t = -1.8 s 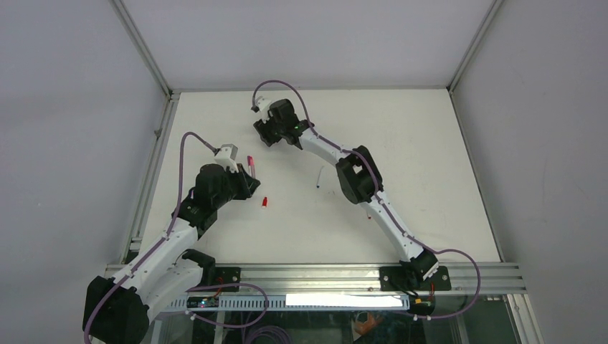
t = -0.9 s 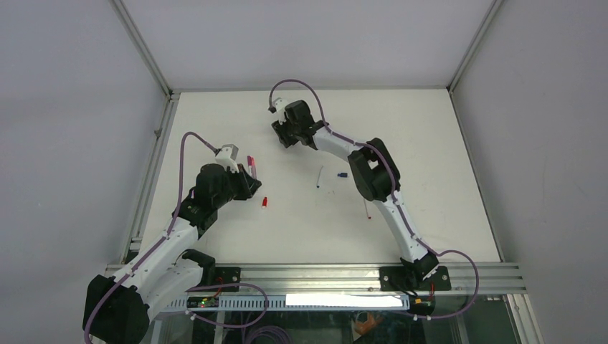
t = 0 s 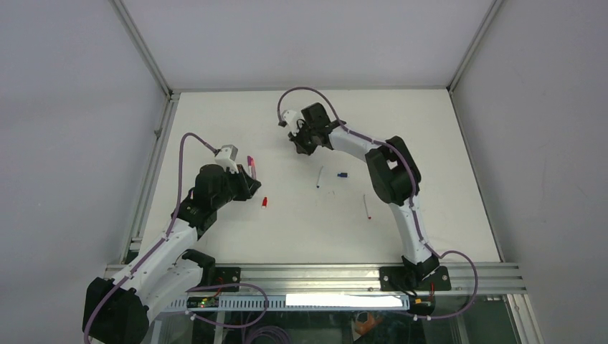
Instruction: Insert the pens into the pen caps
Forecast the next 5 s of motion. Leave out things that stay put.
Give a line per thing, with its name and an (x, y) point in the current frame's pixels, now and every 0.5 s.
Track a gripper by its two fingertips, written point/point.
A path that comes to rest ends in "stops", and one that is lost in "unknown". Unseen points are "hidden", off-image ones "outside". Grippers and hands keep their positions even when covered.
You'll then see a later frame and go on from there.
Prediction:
translucent pink pen cap: hidden (306, 173) (296, 175) (295, 174) (295, 174) (295, 174) (295, 174) (295, 174) (294, 175) (292, 173) (285, 144)
robot's right gripper: (300, 149)/(300, 149) (310, 176)/(310, 176) (300, 176)/(300, 175) (296, 163)/(295, 159) (287, 149)/(294, 135) (300, 122)/(313, 129) (299, 152)/(303, 161) (295, 161)/(300, 172) (298, 171)/(302, 180) (299, 175)/(299, 176) (286, 136)/(287, 136)

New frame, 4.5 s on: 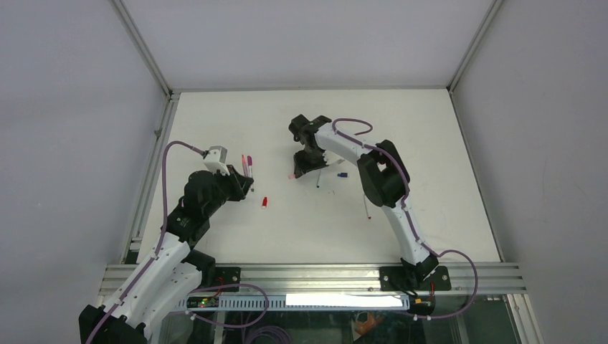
pink highlighter pen: (245, 169) (259, 171) (275, 167) stops
translucent pink pen cap: (293, 176) (286, 146) (276, 131) (276, 143) (276, 149) (276, 154) (277, 162) (285, 141) (280, 142) (277, 149) (275, 154)
robot's left gripper: (249, 179)/(251, 179) (263, 181)/(264, 181) (279, 177)/(281, 178) (280, 172)/(281, 173) (280, 172)/(281, 173) (278, 172)/(279, 173) (278, 171)/(279, 172) (280, 173)/(281, 174) stops
robot's right gripper: (299, 176)/(299, 176) (288, 141)/(289, 141) (278, 124)/(278, 124) (278, 136)/(278, 135) (277, 139)/(277, 139) (276, 147)/(276, 147) (276, 155)/(277, 155) (289, 130)/(290, 130) (281, 134)/(281, 134) (278, 142)/(278, 141) (274, 151)/(275, 151)

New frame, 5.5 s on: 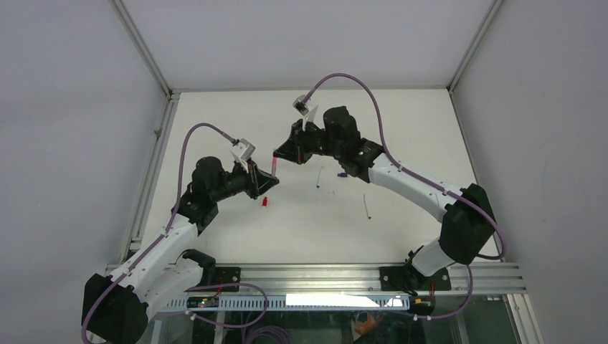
pink highlighter pen: (274, 168) (269, 170) (264, 173) (265, 176) (272, 183) (276, 179) (281, 168) (287, 155) stops
translucent pink pen cap: (275, 157) (270, 158) (265, 161) (265, 164) (269, 168) (275, 163) (285, 153) (294, 141) stops
robot's left gripper: (276, 177)/(278, 178) (271, 178)/(272, 179) (264, 180)/(266, 181) (268, 185)/(270, 185) (278, 189)/(279, 189) (281, 184)/(282, 185) (281, 182)/(282, 182) (285, 162)/(286, 163) stops
robot's right gripper: (275, 154)/(275, 154) (269, 157)/(270, 156) (266, 159)/(266, 159) (266, 163)/(267, 163) (267, 170)/(267, 169) (278, 162)/(278, 162) (282, 161)/(284, 159) (288, 175)/(293, 172) (298, 160)/(305, 153) (291, 142)/(298, 135) (291, 135)/(291, 135)

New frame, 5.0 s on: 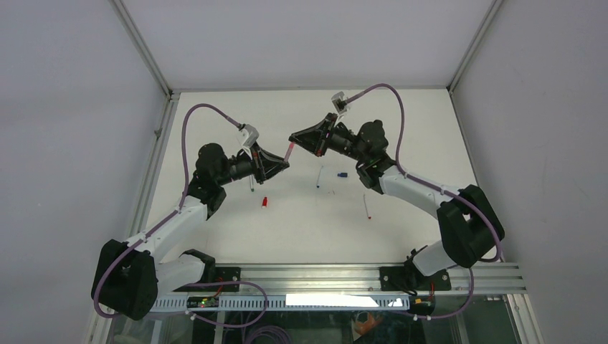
pink highlighter pen: (289, 153) (287, 152) (286, 151) (279, 154) (263, 157) hidden (259, 172) stops
translucent pink pen cap: (294, 139) (292, 138) (290, 137) (283, 141) (265, 144) hidden hidden hidden hidden (261, 159) (261, 159)
robot's left gripper: (288, 162)/(289, 163) (287, 160)/(288, 161) (286, 159)/(287, 160) (277, 167)/(279, 168) (262, 167)/(264, 167) (258, 178)/(259, 178) (254, 178)/(262, 178) (243, 169)/(264, 168) (239, 169)/(261, 169) (236, 172)/(258, 171) (235, 175)/(256, 174)
robot's right gripper: (291, 135)/(291, 135) (289, 135)/(290, 135) (286, 134)/(286, 134) (347, 93)/(369, 87) (353, 145)/(378, 148) (357, 155)/(383, 159) (360, 166)/(386, 171) (352, 177)/(373, 180) (329, 162)/(345, 163) (316, 165)/(324, 165) (316, 169)/(324, 169)

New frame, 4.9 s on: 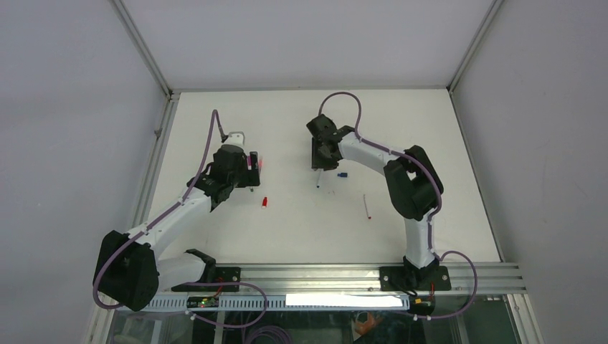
white pen with blue end: (319, 177) (318, 176) (312, 171) (300, 157) (293, 155) (290, 155) (290, 155) (292, 156) (294, 158) (290, 165) (282, 164)
robot's left gripper: (235, 175)/(257, 174) (234, 175)/(256, 175) (259, 178)/(276, 180) (280, 170)/(292, 174) (287, 165)/(299, 169) (290, 165)/(297, 167) (292, 165)/(293, 165) (295, 168)/(296, 168) (296, 168)/(297, 169) (292, 179)/(293, 179) (281, 177)/(282, 177)
robot's right gripper: (316, 168)/(324, 168) (318, 171)/(322, 171) (314, 171)/(315, 171) (298, 143)/(298, 143) (293, 147)/(293, 147) (291, 149)/(291, 149) (291, 149)/(291, 149) (287, 152)/(293, 153) (290, 153)/(296, 153) (339, 146)/(355, 157) (339, 151)/(350, 169)

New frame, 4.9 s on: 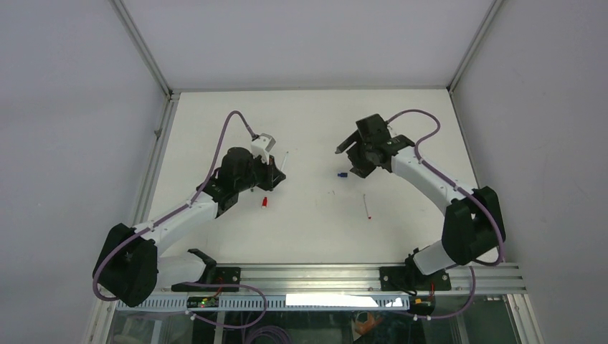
white pen with blue end: (283, 163) (280, 166) (277, 168) (277, 169) (277, 169) (277, 169) (284, 167) (297, 165) stops
blue pen cap: (342, 175) (342, 175) (342, 175) (342, 175) (341, 175) (341, 174) (330, 159) (313, 138) (309, 142) (305, 147) (303, 148)
robot's left gripper: (284, 175)/(284, 176) (278, 179)/(279, 179) (276, 180)/(277, 180) (276, 181)/(277, 181) (276, 182)/(277, 182) (276, 182)/(277, 182) (283, 181)/(284, 182) (298, 177)/(299, 177) stops
robot's right gripper: (339, 152)/(352, 168) (341, 155)/(349, 174) (341, 163)/(344, 174) (342, 165)/(345, 174) (345, 171)/(347, 179) (343, 174)/(343, 175) (339, 156)/(340, 156) (315, 133)/(316, 133) (310, 138)/(311, 138) (306, 143)/(307, 143) (303, 146)/(304, 146)

